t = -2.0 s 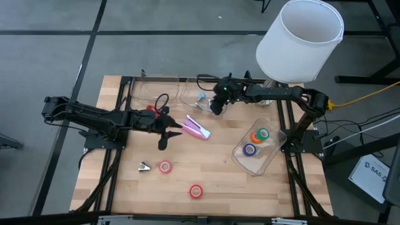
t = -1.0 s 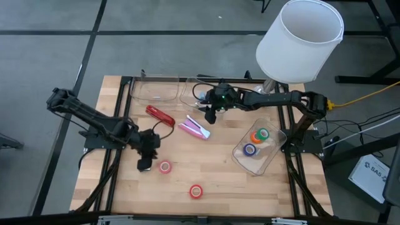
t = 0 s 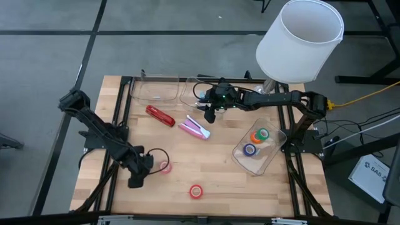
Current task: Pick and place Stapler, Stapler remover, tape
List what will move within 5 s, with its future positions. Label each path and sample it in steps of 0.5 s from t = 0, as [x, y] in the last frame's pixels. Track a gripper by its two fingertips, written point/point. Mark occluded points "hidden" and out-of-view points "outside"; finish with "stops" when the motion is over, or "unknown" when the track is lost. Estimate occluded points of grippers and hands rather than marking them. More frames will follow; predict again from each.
metal staple remover: hidden hidden hidden hidden [186, 131] [190, 119] [193, 112] [194, 109] [194, 109] [194, 106] [201, 105]
robot's left gripper: [143, 170]/[142, 174] [138, 171]/[138, 171] [152, 156]/[152, 156] [171, 139]/[171, 139] [183, 133]/[183, 133] [186, 120]/[186, 120] [190, 113]/[190, 113] [190, 112]/[190, 112] [190, 112]/[190, 112] [190, 106]/[190, 110] [190, 106]/[190, 113]
robot's right gripper: [198, 108]/[200, 102] [198, 108]/[199, 102] [198, 108]/[199, 102] [198, 108]/[199, 102] [197, 110]/[198, 104] [194, 113]/[194, 106] [191, 112]/[191, 105] [192, 107]/[192, 106] [192, 107]/[192, 107] [195, 102]/[195, 102] [208, 97]/[208, 97]

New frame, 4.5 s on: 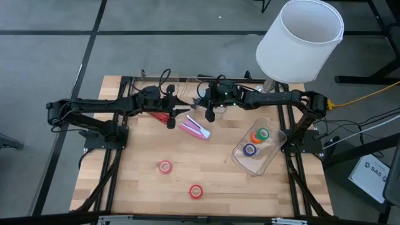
metal staple remover: [194, 106] [201, 105] [207, 104] [211, 104] hidden hidden hidden hidden hidden hidden hidden
robot's left gripper: [190, 106]/[190, 110] [190, 106]/[190, 113] [190, 111]/[190, 117] [191, 116]/[190, 123] [188, 134]/[186, 141] [179, 153]/[177, 159] [167, 167]/[165, 171] [166, 169]/[164, 174] [166, 170]/[164, 175] [165, 170]/[163, 177] [165, 172]/[164, 173]
robot's right gripper: [195, 102]/[195, 102] [208, 97]/[208, 97] [210, 98]/[211, 97] [208, 99]/[211, 94] [201, 106]/[203, 100] [196, 113]/[198, 107] [193, 119]/[195, 113] stops

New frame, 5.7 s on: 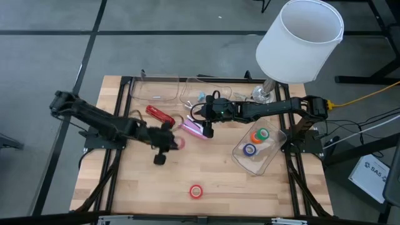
pink tape roll: [178, 142] [184, 123] [186, 118] [187, 116] [188, 115] [189, 117] [201, 128] [223, 136] [236, 136] [246, 136] [254, 137]
robot's left gripper: [179, 147]/[179, 149] [184, 126]/[184, 127] [186, 123]/[186, 125] [187, 121]/[186, 123] [187, 119]/[187, 121] [188, 117]/[187, 123] stops
robot's right gripper: [193, 121]/[194, 114] [189, 117]/[190, 110] [187, 115]/[187, 107] [185, 114]/[185, 105] [185, 109]/[185, 107] [186, 113]/[185, 111] [196, 125]/[196, 123] [221, 134]/[221, 133] [236, 135]/[235, 134] [248, 134]/[248, 132] [259, 138]/[259, 137]

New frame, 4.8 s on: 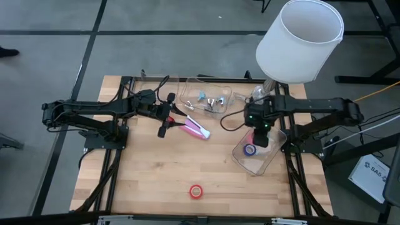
pink tape roll: [252, 137] [258, 137] [259, 139] [260, 142] [262, 147] [262, 151] stops
robot's left gripper: [187, 116]/[185, 124] [187, 114]/[186, 122] [187, 114]/[186, 122] [187, 114]/[186, 122] [187, 114]/[186, 122] [187, 110]/[186, 119] [189, 124]/[187, 132] [196, 155]/[191, 163] [197, 188]/[191, 194] [197, 197]/[190, 202] [195, 191]/[190, 196]
robot's right gripper: [255, 137]/[256, 135] [260, 141]/[261, 139] [262, 142]/[263, 140] [265, 146]/[265, 145] [266, 150]/[267, 146] [265, 151]/[267, 145] [264, 156]/[267, 149] [252, 147]/[253, 139] [229, 151]/[227, 141] [227, 157]/[224, 147] [227, 157]/[224, 146]

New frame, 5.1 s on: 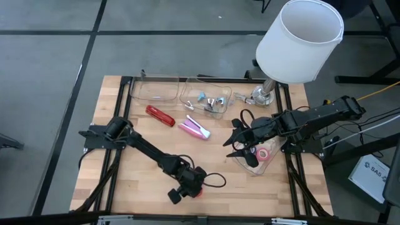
red tape roll: [196, 191] hidden hidden [200, 139] [206, 122] [209, 115] [211, 111] [211, 111] [211, 111] [222, 113] [244, 121]
robot's left gripper: [195, 190]/[190, 194] [193, 186]/[192, 187] [194, 171]/[193, 172] [200, 142]/[200, 144] [206, 125]/[206, 127] [210, 116]/[209, 118] [210, 113]/[209, 115] [210, 114]/[209, 116] [210, 115]/[210, 117] [210, 116]/[209, 120] [208, 110]/[207, 116]
robot's right gripper: [227, 157]/[224, 146] [227, 157]/[224, 146] [226, 155]/[223, 145] [216, 140]/[216, 129] [212, 124]/[213, 112] [212, 112]/[214, 101] [212, 104]/[214, 99] [209, 105]/[209, 101] [203, 104]/[204, 102] [210, 106]/[210, 104] [242, 119]/[243, 117]

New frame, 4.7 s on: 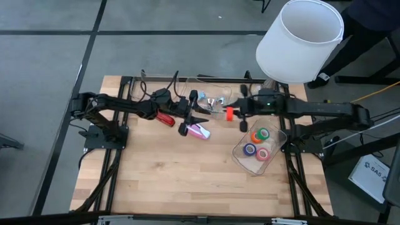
red tape roll: [229, 114] [254, 126] [257, 136] [252, 144] [247, 152] [242, 160] stops
robot's left gripper: [210, 114]/[209, 120] [205, 109]/[204, 115] [201, 110]/[201, 116] [198, 108]/[198, 113] [197, 108]/[197, 113] [197, 108]/[197, 114] [197, 108]/[197, 114] [197, 104]/[197, 110] [195, 99]/[196, 104] [195, 97]/[196, 103] [191, 99]/[193, 104]
robot's right gripper: [221, 110]/[222, 108] [251, 125]/[251, 124] [259, 137]/[260, 136] [260, 142]/[261, 137] [259, 143]/[261, 134] [257, 137]/[260, 129] [255, 142]/[253, 132] [256, 146]/[253, 136] [255, 145]/[252, 135] [250, 132]/[250, 121] [248, 129]/[248, 119]

